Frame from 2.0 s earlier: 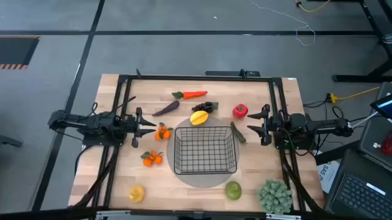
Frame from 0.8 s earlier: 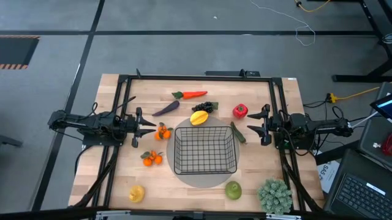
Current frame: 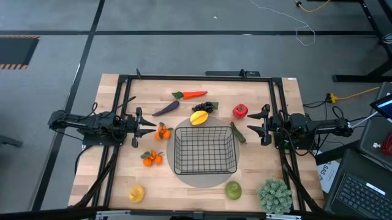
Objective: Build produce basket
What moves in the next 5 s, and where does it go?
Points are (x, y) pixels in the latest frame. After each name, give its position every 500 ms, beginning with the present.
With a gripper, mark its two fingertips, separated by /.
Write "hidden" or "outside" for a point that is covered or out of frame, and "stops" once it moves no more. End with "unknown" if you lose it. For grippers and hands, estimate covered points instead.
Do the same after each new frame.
robot's right gripper: (247, 126)/(247, 116) (247, 126)/(247, 116) (259, 118)/(258, 108) (262, 116)/(260, 107) (245, 117)/(248, 110) (242, 111)/(249, 106) (241, 109)/(248, 104) (237, 110)/(243, 105) (237, 109)/(243, 104) (239, 108)/(243, 105) (241, 106)/(241, 106)

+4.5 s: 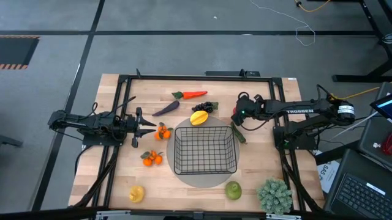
red bell pepper: (240, 111) (234, 109) (228, 107) (223, 114) (223, 151) (224, 154) (223, 152) (221, 149) (219, 145) stops
robot's right gripper: (239, 108)/(243, 105) (241, 106)/(241, 106) (240, 99)/(240, 99) (221, 111)/(221, 111) (228, 150)/(228, 150) (228, 151)/(228, 151) (228, 152)/(228, 151) (226, 138)/(225, 137) (225, 143)/(224, 137) (228, 128)/(230, 123) (247, 133)/(249, 129)

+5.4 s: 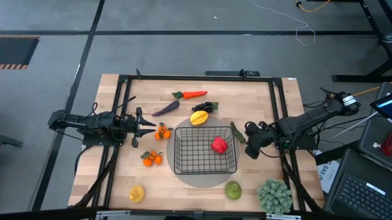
green cucumber: (238, 133) (238, 133) (238, 133) (232, 121) (227, 109) (220, 126) (214, 143) (210, 153) (210, 154) (217, 152) (221, 151)
robot's right gripper: (246, 144)/(248, 140) (244, 146)/(246, 143) (244, 144)/(245, 142) (244, 139)/(244, 138) (240, 115)/(240, 115) (228, 121)/(228, 121) (223, 145)/(223, 145) stops

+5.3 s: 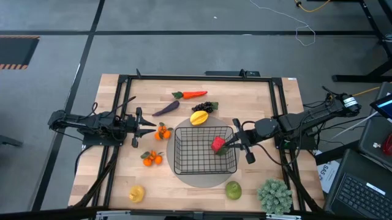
green cucumber: (222, 150) (219, 155) (215, 162) stops
robot's right gripper: (223, 148)/(223, 147) (223, 148)/(223, 147) (218, 154)/(214, 145) (224, 163)/(220, 154) (243, 187)/(237, 179) (233, 190)/(229, 182) (235, 192)/(232, 183) (235, 190)/(233, 185) stops

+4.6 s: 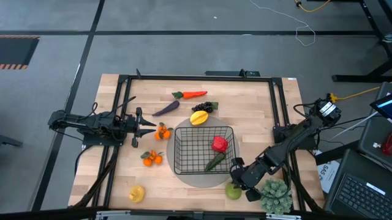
green pear: (233, 190) (233, 190) (226, 190) (208, 175) (192, 141) (189, 127) (190, 130) (191, 133) (193, 136) (189, 157) (188, 157)
robot's right gripper: (234, 188)/(233, 184) (234, 187)/(234, 186) (232, 187)/(232, 187) (213, 180)/(213, 180) (198, 139)/(198, 139) (196, 108)/(196, 108) (195, 119)/(195, 119) (196, 127)/(196, 127) (198, 130)/(197, 129) (199, 135)/(197, 128) (200, 133)/(199, 126)

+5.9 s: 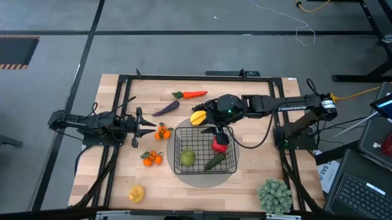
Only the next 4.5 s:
robot's left gripper: (156, 126)/(156, 130) (156, 128)/(156, 132) (153, 123)/(153, 127) (156, 131)/(156, 135) (151, 144)/(151, 148) (152, 145)/(152, 149) (153, 145)/(153, 148) (149, 152)/(149, 156) (139, 177)/(137, 181) (133, 181)/(131, 185)
robot's right gripper: (201, 133)/(200, 126) (194, 134)/(193, 128) (196, 131)/(195, 125) (207, 133)/(207, 127) (214, 139)/(213, 133) (215, 145)/(214, 139) (216, 145)/(215, 139) (219, 147)/(219, 141) (218, 148)/(220, 142) (219, 151)/(221, 145)

